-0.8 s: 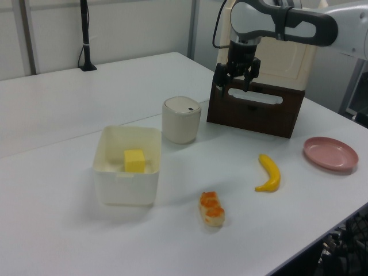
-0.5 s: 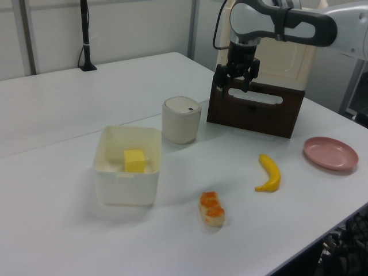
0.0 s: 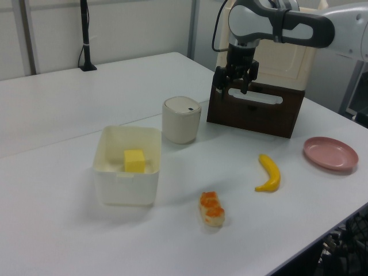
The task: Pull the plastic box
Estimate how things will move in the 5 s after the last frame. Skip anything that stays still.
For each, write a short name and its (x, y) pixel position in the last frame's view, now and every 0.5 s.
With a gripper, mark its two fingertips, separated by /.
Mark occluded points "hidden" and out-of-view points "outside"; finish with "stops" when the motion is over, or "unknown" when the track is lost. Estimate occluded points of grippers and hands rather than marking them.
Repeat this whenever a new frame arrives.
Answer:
translucent white plastic box: (127, 165) (127, 165) (127, 165) (127, 165) (127, 165) (127, 165) (127, 165) (127, 165) (127, 165) (129, 165) (137, 164)
yellow cube: (135, 161) (135, 161) (135, 161) (135, 161) (135, 161) (135, 161) (135, 161) (135, 161) (135, 161) (136, 161) (143, 161)
gripper: (243, 93)/(221, 99) (243, 93)/(221, 99) (242, 94)/(221, 100) (242, 95)/(220, 101) (240, 98)/(219, 104) (240, 98)/(219, 104) (231, 99)/(215, 109) (183, 123)/(177, 137) (152, 136)/(146, 153) (149, 145)/(146, 163) (171, 141)/(171, 157)

